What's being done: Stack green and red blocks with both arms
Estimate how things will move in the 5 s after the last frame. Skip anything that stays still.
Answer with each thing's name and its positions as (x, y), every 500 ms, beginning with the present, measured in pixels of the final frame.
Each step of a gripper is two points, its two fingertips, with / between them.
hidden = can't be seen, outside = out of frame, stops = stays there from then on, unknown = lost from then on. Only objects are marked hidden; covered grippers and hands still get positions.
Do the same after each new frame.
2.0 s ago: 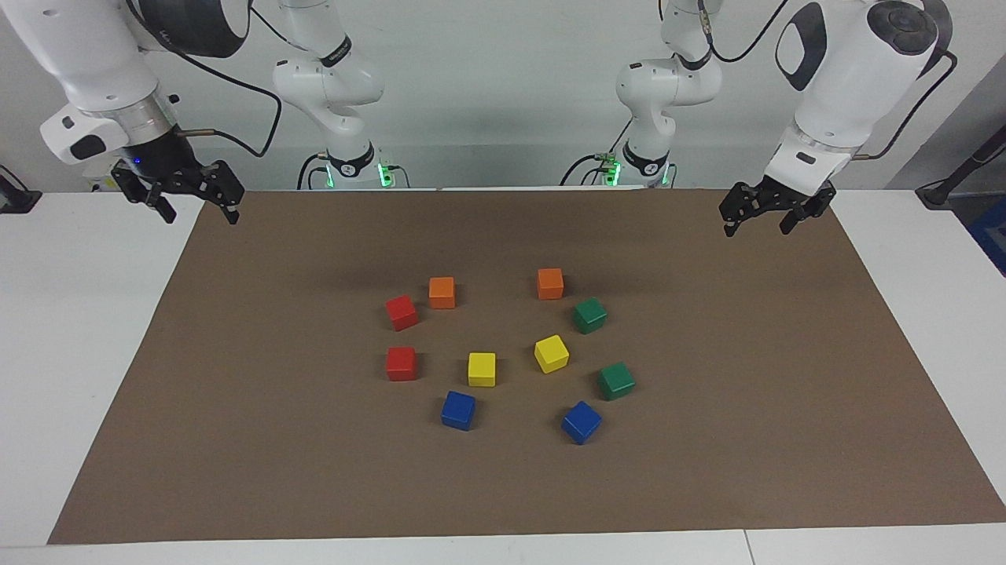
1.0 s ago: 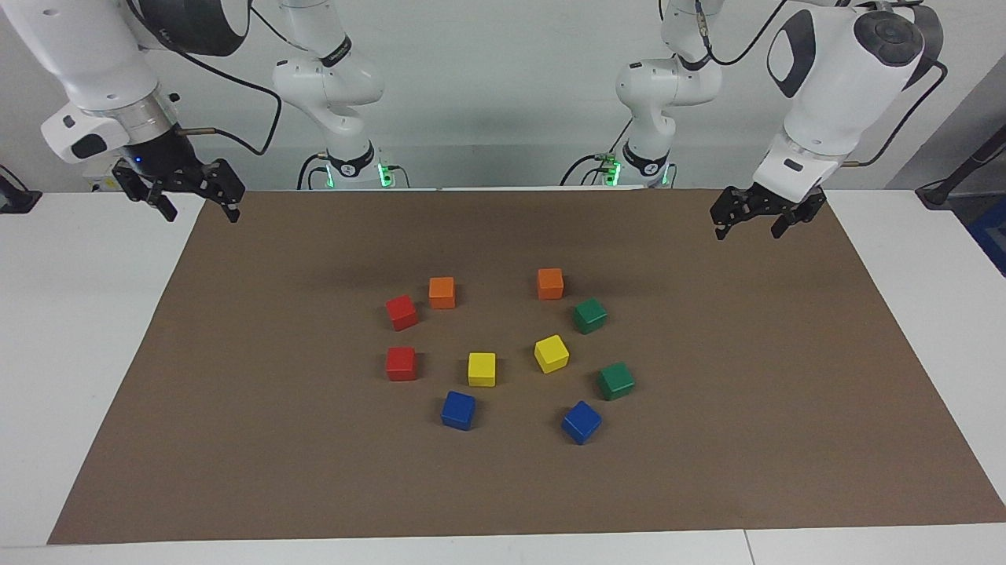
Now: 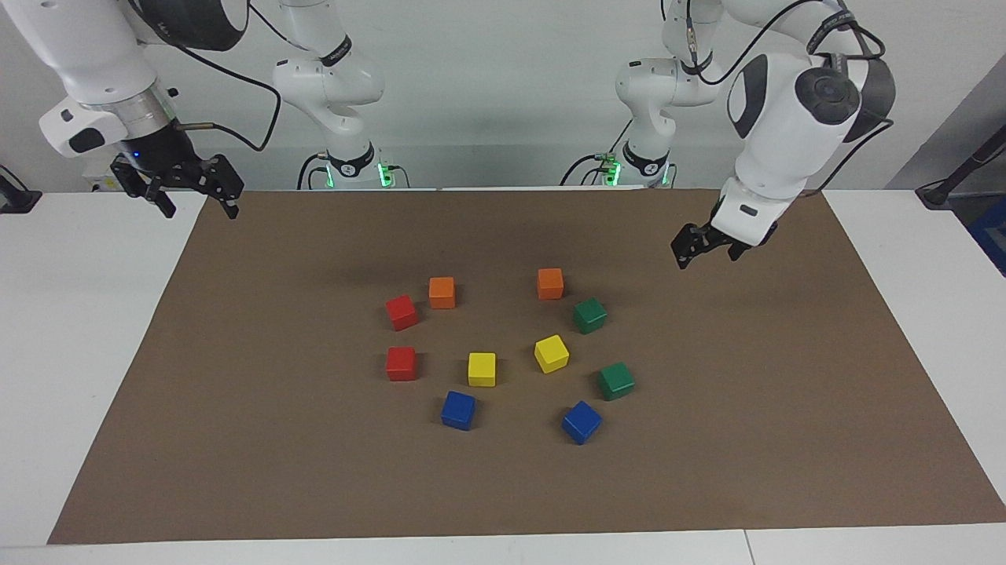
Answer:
green block: (589, 315) (589, 315) (589, 315) (589, 315) (589, 315) (589, 315) (589, 315) (591, 315) (671, 293) (725, 297) (737, 307)
robot's left gripper: (686, 263)/(733, 255) (625, 311)/(665, 296) (599, 324)/(634, 304) (585, 325)/(619, 305) (580, 326)/(613, 307) (573, 326)/(608, 309) (575, 327)/(607, 312) (582, 324)/(602, 315) (658, 299)/(681, 293) (713, 301)/(737, 299) (719, 314)/(743, 314)
robot's right gripper: (174, 214)/(232, 215) (188, 222)/(245, 223) (253, 256)/(305, 256) (302, 274)/(351, 276) (343, 287)/(390, 288) (348, 304)/(395, 301) (363, 306)/(409, 301) (377, 307)/(420, 297) (376, 311)/(419, 301) stops

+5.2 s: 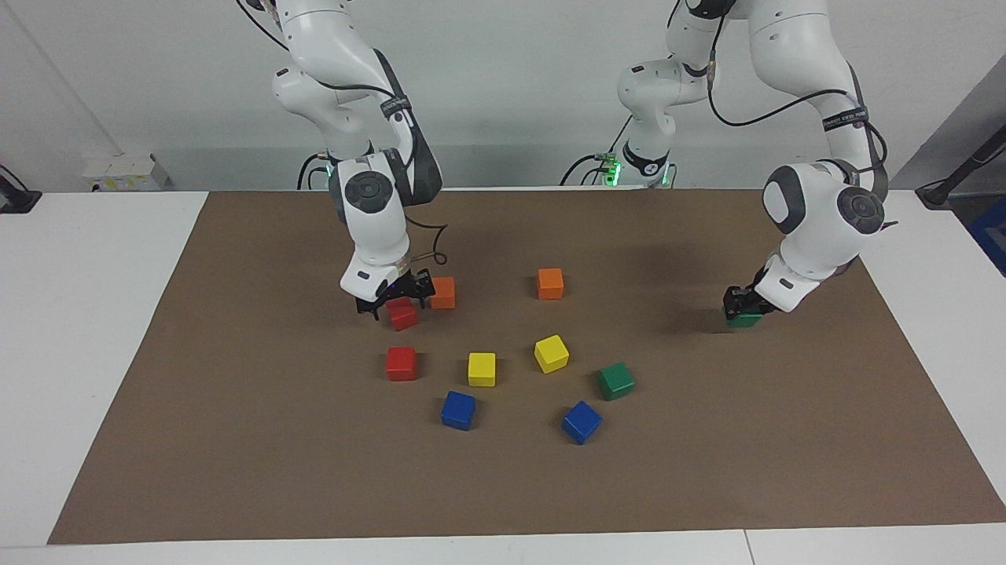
green block: (744, 312) (740, 319) (736, 322) (732, 324) stops
red block: (401, 312) (401, 312) (401, 312) (388, 316) (329, 324) (268, 330) (275, 332) stops
robot's left gripper: (732, 317)/(755, 316) (730, 323)/(753, 320) (724, 328)/(746, 325) (721, 329)/(743, 326) (714, 329)/(745, 325) (713, 330)/(752, 324) (695, 337)/(732, 325) (645, 346)/(682, 331) (606, 371)/(645, 356) (598, 382)/(638, 366) (597, 386)/(636, 369)
robot's right gripper: (379, 317)/(420, 307) (380, 320)/(421, 310) (388, 320)/(415, 314) (388, 319)/(413, 314) (310, 331)/(337, 331) (251, 332)/(277, 332) (261, 334)/(287, 334) (267, 336)/(293, 336) (267, 336)/(293, 336) (257, 335)/(301, 334) (259, 333)/(308, 329)

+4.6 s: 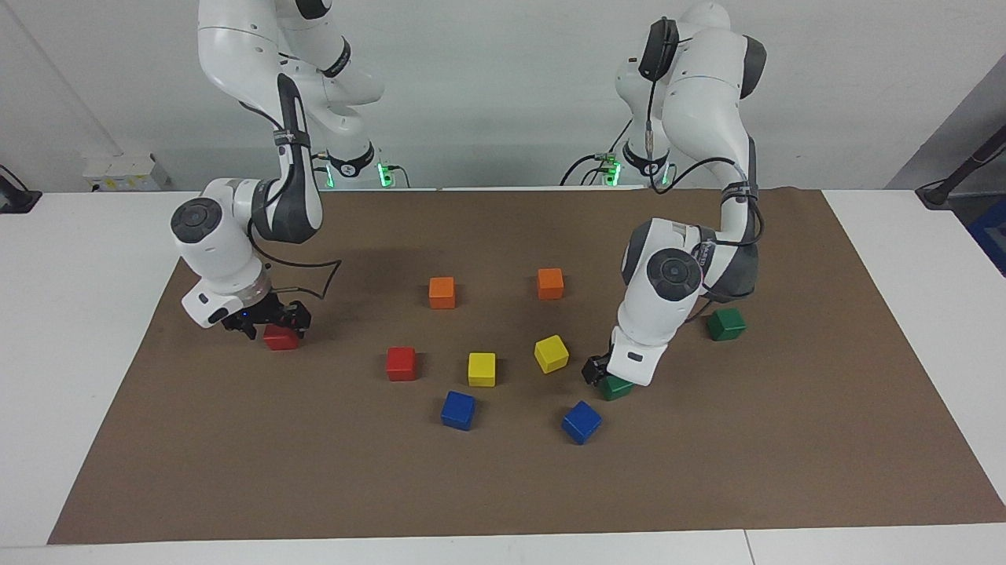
green block: (616, 380) (616, 380) (616, 380) (616, 381) (650, 363) (719, 312) (737, 308) (749, 308) (746, 309) stops
red block: (401, 364) (401, 364) (401, 364) (401, 364) (401, 364) (401, 364) (401, 364) (401, 364) (399, 364) (388, 363) (349, 352)
robot's left gripper: (598, 383)/(638, 366) (597, 386)/(635, 370) (596, 388)/(633, 371) (603, 388)/(624, 376) (634, 370)/(656, 358) (707, 317)/(730, 311) (720, 310)/(745, 308) (732, 310)/(756, 308) (726, 312)/(748, 308) stops
robot's right gripper: (255, 336)/(300, 335) (263, 331)/(314, 327) (275, 332)/(326, 328) (310, 351)/(362, 349) (342, 360)/(392, 359) (367, 372)/(415, 370) (383, 372)/(429, 370) (373, 371)/(418, 370) (376, 369)/(420, 367) (386, 370)/(411, 369) (330, 359)/(359, 358)

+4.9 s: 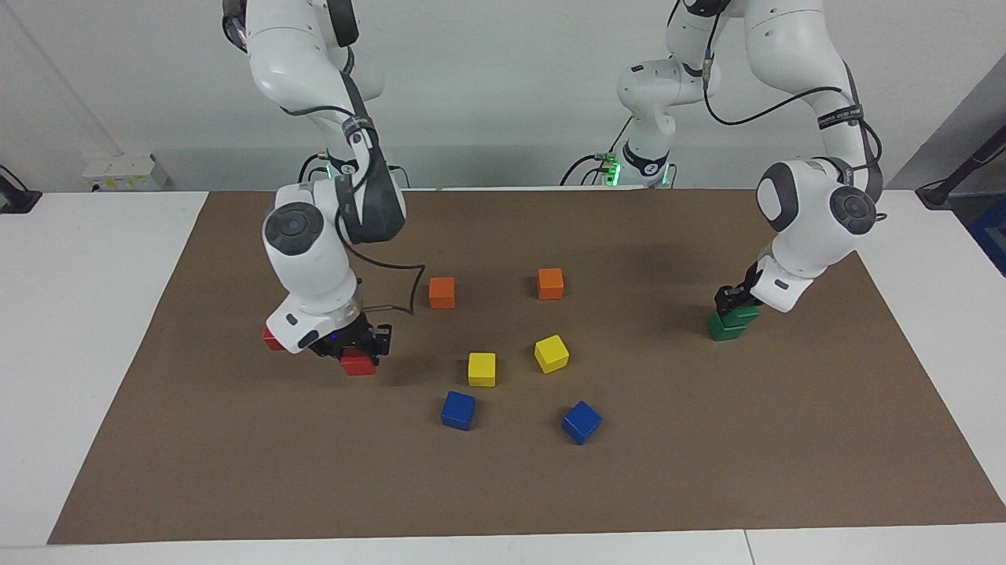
red block: (358, 358) (311, 328) (290, 320) (269, 311) stops
robot's left gripper: (723, 313)/(745, 309) (722, 314)/(744, 310) (722, 314)/(744, 310) (722, 314)/(744, 310) (722, 314)/(744, 310) (721, 314)/(743, 310) (721, 314)/(743, 310) (718, 314)/(748, 309) (716, 313)/(754, 307) (733, 289)/(774, 282) (743, 257)/(787, 251)
robot's right gripper: (347, 362)/(375, 362) (302, 329)/(330, 329) (253, 308)/(280, 307) (257, 315)/(283, 313) (259, 319)/(285, 317) stops

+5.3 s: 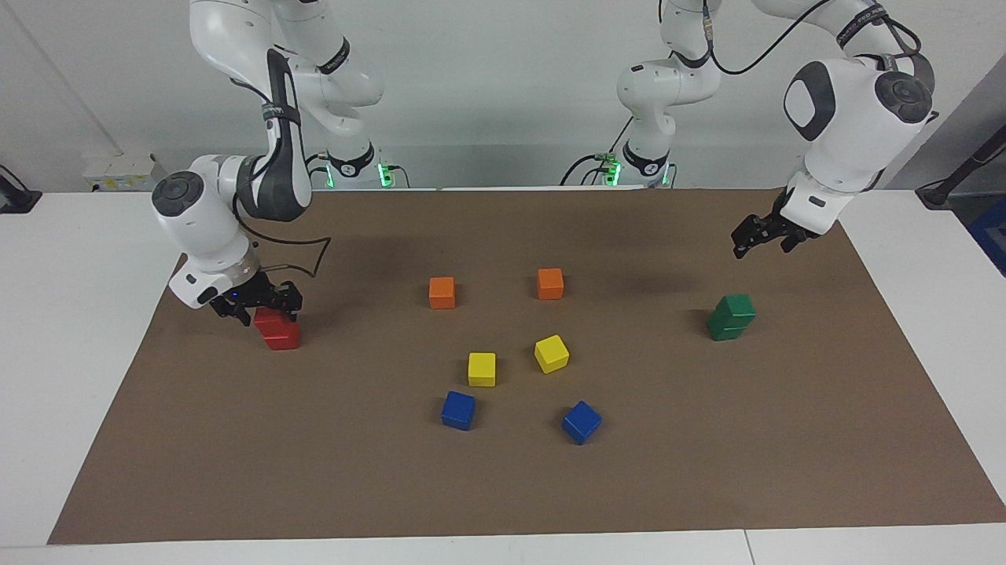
robot's left gripper: (740, 254)/(784, 248) (714, 254)/(759, 251) (719, 258)/(764, 255) (729, 259)/(774, 254) (729, 257)/(774, 253) (733, 253)/(779, 248) (742, 234)/(790, 230) stops
robot's right gripper: (251, 323)/(292, 319) (241, 326)/(288, 322) (233, 306)/(286, 301) (219, 241)/(277, 237) (216, 231)/(274, 226) (209, 225)/(267, 222) (207, 222)/(265, 218) (206, 229)/(264, 225) (204, 229)/(262, 226) (199, 230)/(258, 227) (187, 231)/(247, 230)

